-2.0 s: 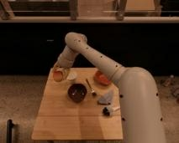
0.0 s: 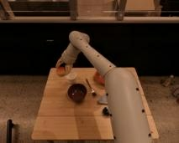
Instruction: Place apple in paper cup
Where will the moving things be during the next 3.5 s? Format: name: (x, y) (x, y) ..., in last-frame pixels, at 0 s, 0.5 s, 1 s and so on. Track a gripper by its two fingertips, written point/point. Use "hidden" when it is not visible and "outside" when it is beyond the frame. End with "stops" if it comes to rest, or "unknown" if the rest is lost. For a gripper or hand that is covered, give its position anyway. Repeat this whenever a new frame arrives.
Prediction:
red apple: (61, 71) (62, 70) (63, 70) (63, 70) (64, 71) (67, 71) (69, 71) (70, 71)
robot's right gripper: (61, 70)/(60, 70) (61, 70)/(61, 69) (63, 70)/(61, 68) (62, 69)/(61, 69) (63, 70)/(63, 69) (66, 70)/(65, 69) (68, 70)/(67, 69) (73, 74)/(64, 66)

